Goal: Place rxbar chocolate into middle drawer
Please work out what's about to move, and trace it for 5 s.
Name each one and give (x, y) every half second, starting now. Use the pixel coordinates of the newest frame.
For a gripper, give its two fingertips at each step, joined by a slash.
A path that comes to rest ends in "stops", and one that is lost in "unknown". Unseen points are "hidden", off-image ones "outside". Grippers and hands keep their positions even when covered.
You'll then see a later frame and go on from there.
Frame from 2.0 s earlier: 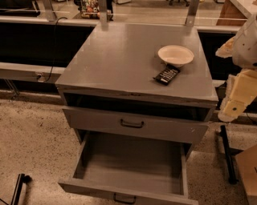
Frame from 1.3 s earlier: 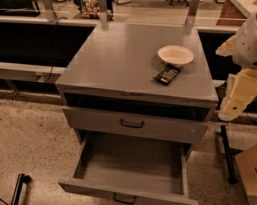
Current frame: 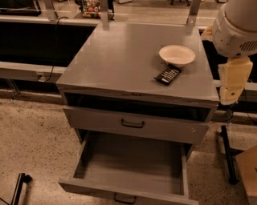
robot gripper with yellow fingers: (201, 38)/(225, 104) (193, 34)/(229, 85) (186, 33)/(229, 78) (179, 35)/(228, 77) (166, 40)/(220, 74) (156, 52)/(213, 73) (150, 63)/(205, 76) (147, 68)/(195, 82) (146, 72)/(185, 85) (153, 77)/(176, 85) (154, 77)/(173, 83)

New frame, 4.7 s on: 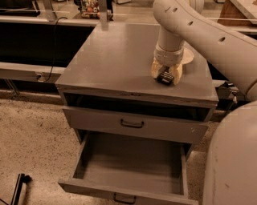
black rxbar chocolate bar: (167, 75) (164, 74) (170, 68) (178, 65) (184, 73) (189, 81) (186, 100) (177, 129) (169, 150) (163, 163) (157, 169)
robot gripper with yellow fingers: (154, 77)/(175, 84) (153, 76)/(171, 82) (159, 68)/(177, 76) (167, 62)/(187, 73) (173, 68)/(192, 81) (179, 74)/(198, 89) (176, 92)/(195, 109) (167, 121)/(187, 140) (160, 142)/(178, 162) (156, 153)/(170, 175) (153, 158)/(161, 180)

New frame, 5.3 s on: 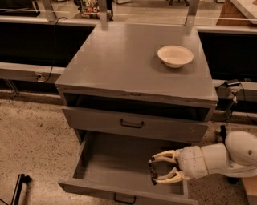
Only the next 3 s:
black rxbar chocolate bar: (153, 171) (148, 171) (143, 171) (140, 168) (138, 167) stops
robot gripper with yellow fingers: (151, 159)/(155, 181) (146, 160)/(147, 178) (143, 159)/(142, 175) (141, 157)/(139, 172) (139, 156)/(137, 169) (137, 157)/(135, 170) (137, 157)/(135, 170)

